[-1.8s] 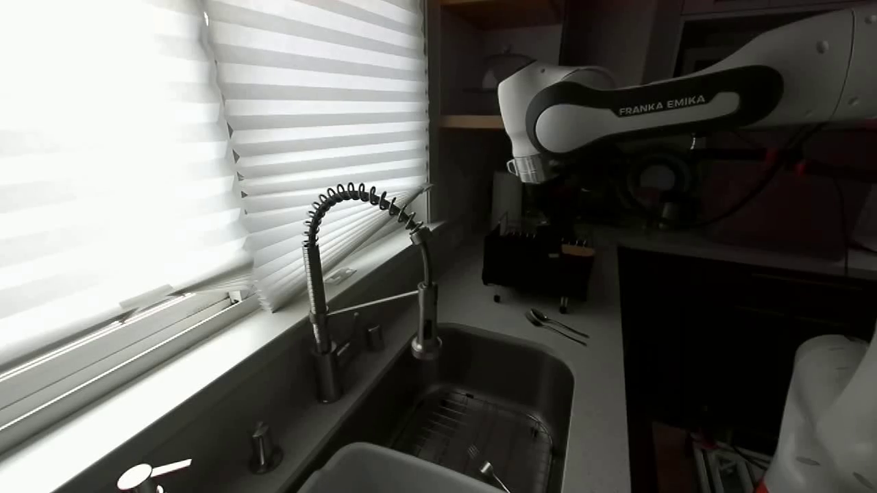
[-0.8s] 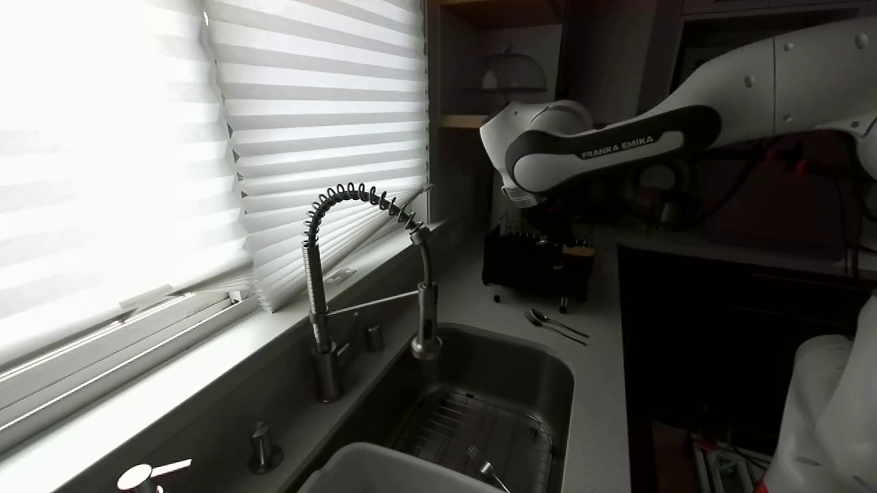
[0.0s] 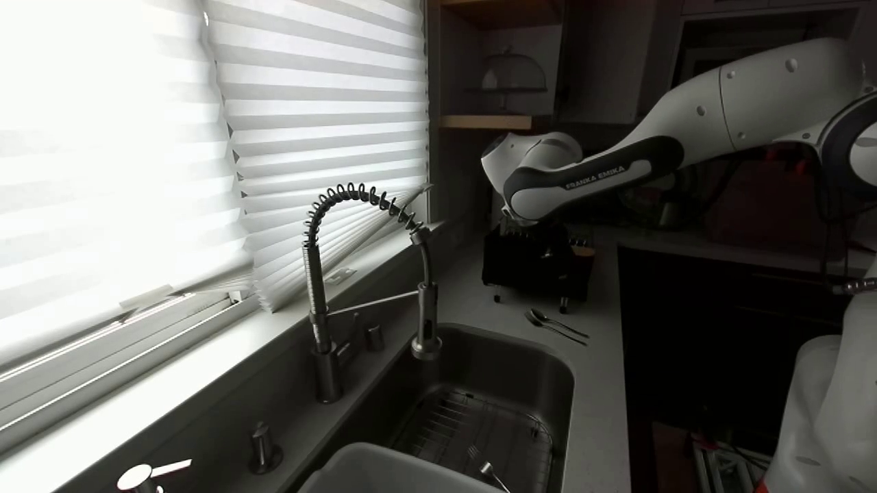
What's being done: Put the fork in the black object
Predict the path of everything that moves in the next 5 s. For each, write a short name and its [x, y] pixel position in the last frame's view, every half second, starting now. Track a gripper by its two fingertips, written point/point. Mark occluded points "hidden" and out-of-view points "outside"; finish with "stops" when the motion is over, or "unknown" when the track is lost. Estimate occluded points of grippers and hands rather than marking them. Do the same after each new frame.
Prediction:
metal fork: [554, 329] [554, 329] [554, 329] [554, 329] [554, 329] [554, 329] [554, 329] [554, 329] [553, 329] [549, 314] [545, 292]
gripper: [571, 256]/[569, 281] [566, 278]/[563, 301] [564, 278]/[561, 301] [568, 300]/[564, 321] [575, 307]/[570, 325] [572, 321]/[565, 337] [563, 332]/[560, 340] [559, 324]/[553, 338] [556, 332]/[555, 335] [554, 329]/[553, 331] [549, 296]/[548, 298]

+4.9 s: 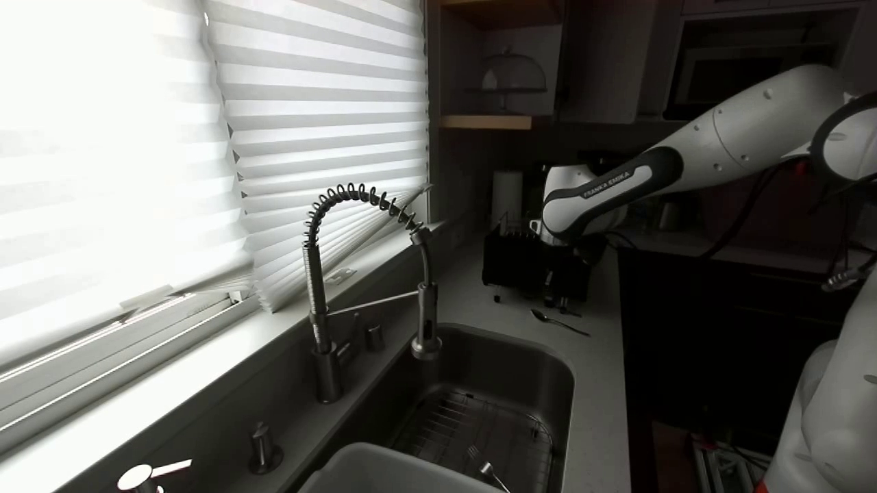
metal fork: [547, 300] [539, 272] [530, 251] [519, 237] [507, 223] [512, 214] [527, 209] [529, 218] [529, 226] [527, 232] [521, 236]
gripper: [550, 307]/[549, 308] [546, 278]/[545, 279] [537, 256]/[535, 256] [514, 227]/[511, 227] [506, 220]/[504, 220] [511, 220]/[508, 220] [531, 217]/[529, 217] [535, 227]/[532, 227] [536, 231]/[533, 231] [537, 238]/[534, 238] [541, 241]/[527, 241]

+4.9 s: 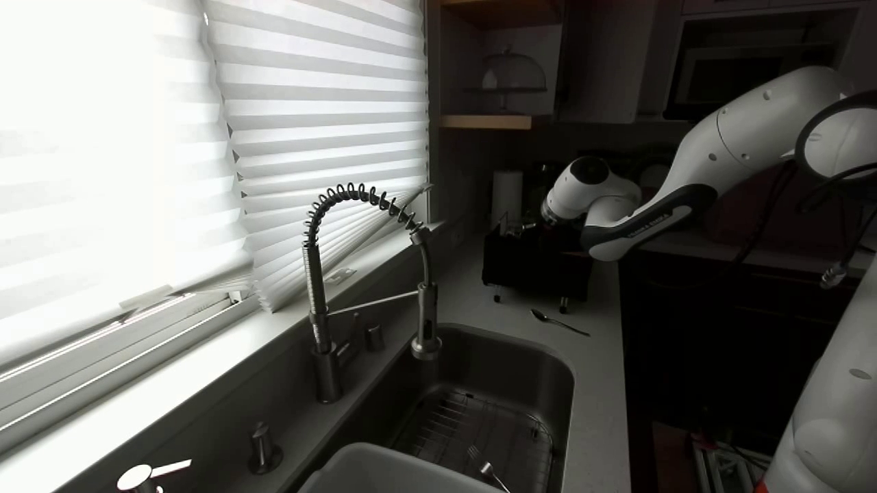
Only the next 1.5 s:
gripper: [539, 241]/[530, 242] [545, 236]/[520, 236] [547, 225]/[518, 224] [554, 222]/[523, 221]

